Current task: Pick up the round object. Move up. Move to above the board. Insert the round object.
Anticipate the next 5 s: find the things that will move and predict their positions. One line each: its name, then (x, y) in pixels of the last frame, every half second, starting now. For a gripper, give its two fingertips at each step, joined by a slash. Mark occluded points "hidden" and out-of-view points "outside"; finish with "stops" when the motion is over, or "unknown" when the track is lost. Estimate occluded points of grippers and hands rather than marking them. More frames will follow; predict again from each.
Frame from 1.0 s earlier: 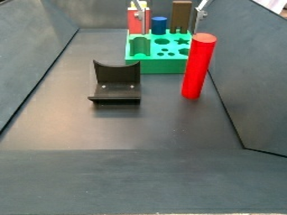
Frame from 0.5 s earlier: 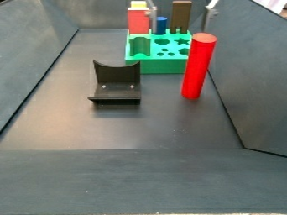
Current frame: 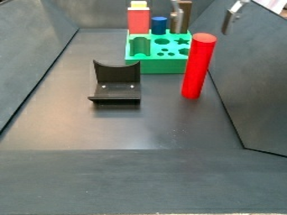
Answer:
red cylinder: (198, 66) (198, 66) (198, 66) (198, 66) (198, 66) (197, 62) (199, 52) (202, 34) (201, 13) (200, 2) (200, 0)
gripper: (179, 32)/(219, 33) (189, 41)/(227, 42) (184, 47)/(220, 48) (182, 58)/(217, 58) (191, 57)/(207, 58) (189, 54)/(205, 55) (191, 43)/(208, 44) (194, 23)/(211, 24) outside outside outside

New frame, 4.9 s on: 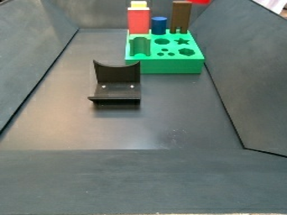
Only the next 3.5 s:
red cylinder: (200, 0) hidden hidden hidden (159, 1) (161, 7) (163, 14) (164, 19)
gripper: outside outside outside outside outside outside (161, 6)/(174, 7) (158, 12)/(170, 13)

